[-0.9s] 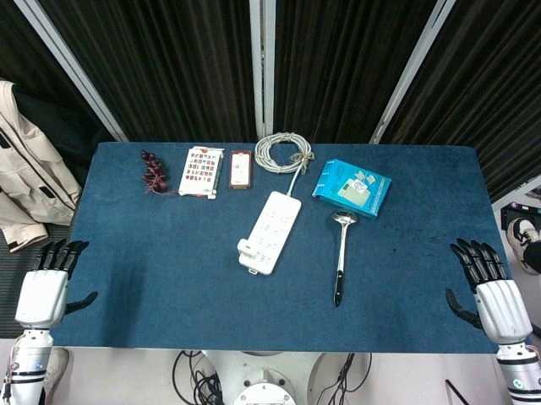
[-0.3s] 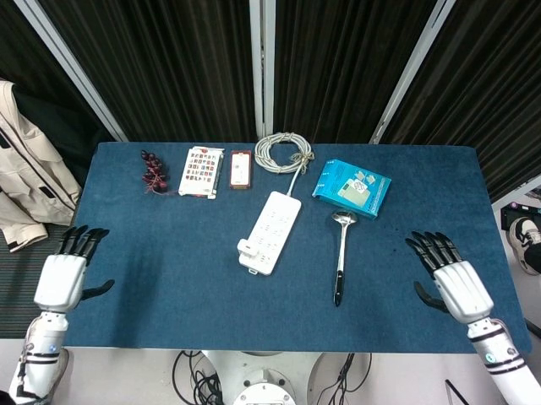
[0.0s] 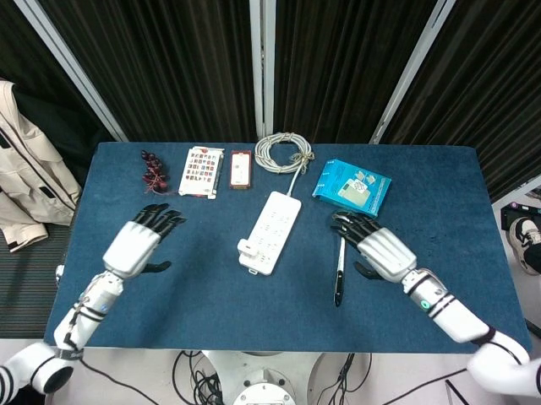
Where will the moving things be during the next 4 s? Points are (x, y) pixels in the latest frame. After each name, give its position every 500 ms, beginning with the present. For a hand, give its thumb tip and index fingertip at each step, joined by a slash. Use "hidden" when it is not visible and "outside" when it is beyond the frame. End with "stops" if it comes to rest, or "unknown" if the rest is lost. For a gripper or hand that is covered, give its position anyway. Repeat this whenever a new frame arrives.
white charger plug: (248, 248) (248, 248) hidden hidden hidden hidden hidden hidden (217, 242)
left robot hand: (170, 263)/(185, 219) (226, 264)/(254, 228) (238, 265)/(263, 237) (248, 262)/(266, 246) (251, 259)/(266, 246) (249, 258)/(265, 246) (245, 257)/(260, 246) (243, 250)/(256, 237) (206, 259)/(232, 223)
right robot hand: (355, 264)/(331, 227) (302, 250)/(276, 225) (299, 249)/(276, 226) (298, 249)/(275, 228) (297, 248)/(275, 227) (296, 248)/(273, 228) (296, 250)/(272, 229) (298, 251)/(274, 230) (305, 241)/(281, 215)

